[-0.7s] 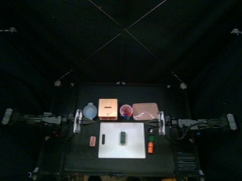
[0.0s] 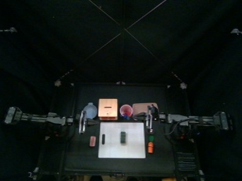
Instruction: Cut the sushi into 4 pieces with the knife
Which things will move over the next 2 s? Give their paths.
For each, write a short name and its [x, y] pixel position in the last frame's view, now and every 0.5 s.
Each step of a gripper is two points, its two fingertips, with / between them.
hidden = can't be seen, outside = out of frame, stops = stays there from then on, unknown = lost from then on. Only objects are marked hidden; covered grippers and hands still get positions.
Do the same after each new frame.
robot's right gripper: [135, 117]/[135, 116] [128, 116]/[128, 116] [126, 118]/[128, 109] stops

